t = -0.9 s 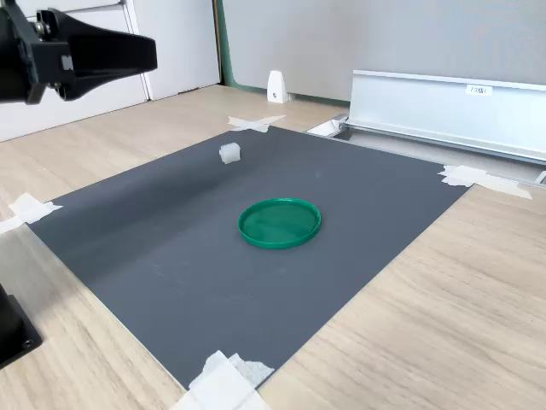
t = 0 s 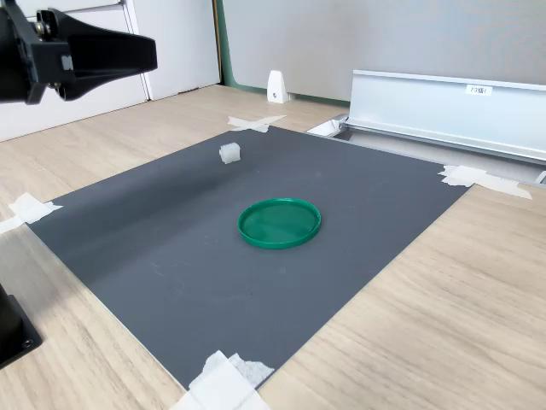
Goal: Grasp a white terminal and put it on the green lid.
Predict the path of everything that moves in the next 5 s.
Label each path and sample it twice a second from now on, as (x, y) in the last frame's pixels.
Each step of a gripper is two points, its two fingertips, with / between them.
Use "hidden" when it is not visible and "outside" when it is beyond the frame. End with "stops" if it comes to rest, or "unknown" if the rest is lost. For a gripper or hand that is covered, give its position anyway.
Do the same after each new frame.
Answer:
white terminal block: (229, 153) (229, 153) (229, 153) (229, 153) (229, 153) (229, 153) (229, 153) (229, 153) (229, 153) (230, 151) (232, 141)
black robot gripper: (154, 52)/(156, 56) (154, 52)/(156, 56) (154, 52)/(156, 56) (193, 54)/(196, 57) (241, 56)/(246, 58) (268, 113)/(275, 114) (208, 112)/(240, 116) (196, 132)/(235, 138) (207, 154)/(244, 160) (213, 155)/(247, 161) (222, 143)/(244, 149)

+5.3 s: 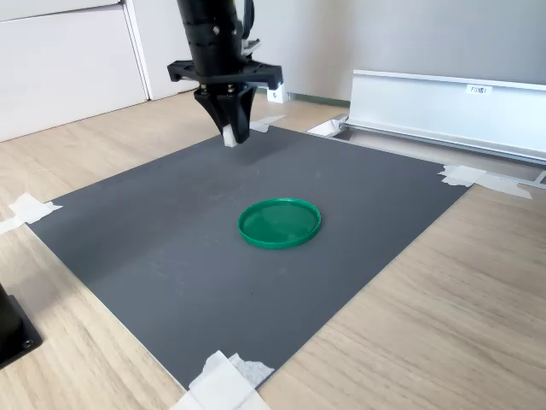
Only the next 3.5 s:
white terminal block: (233, 135) (247, 167) (262, 199) (270, 218) stops
black robot gripper: (228, 137)/(242, 141) (242, 163)/(262, 167) (256, 189)/(282, 192) (274, 180)/(299, 182) (288, 143)/(307, 143) outside (165, 64)/(168, 68) (162, 81)/(165, 85)

